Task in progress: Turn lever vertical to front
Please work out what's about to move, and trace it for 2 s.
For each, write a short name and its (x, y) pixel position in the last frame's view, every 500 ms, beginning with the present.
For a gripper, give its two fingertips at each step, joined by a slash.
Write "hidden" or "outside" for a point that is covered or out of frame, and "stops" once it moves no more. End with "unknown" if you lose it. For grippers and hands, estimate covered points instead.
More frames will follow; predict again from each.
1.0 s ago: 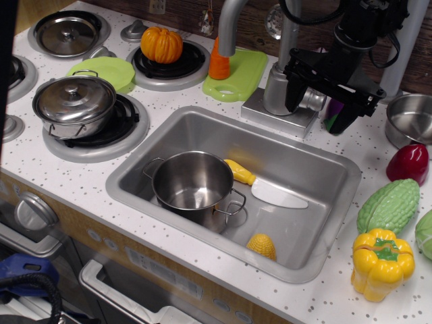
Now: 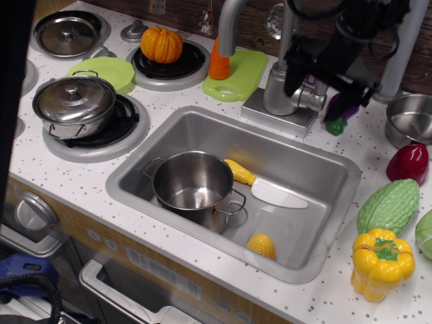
gray faucet lever: (323, 81) (323, 81) (323, 81) (320, 85) (311, 102)
black robot gripper: (288, 95)/(328, 120) (306, 69)/(345, 93) (313, 65)/(341, 80) (311, 72)/(334, 84) (297, 102)/(321, 113)

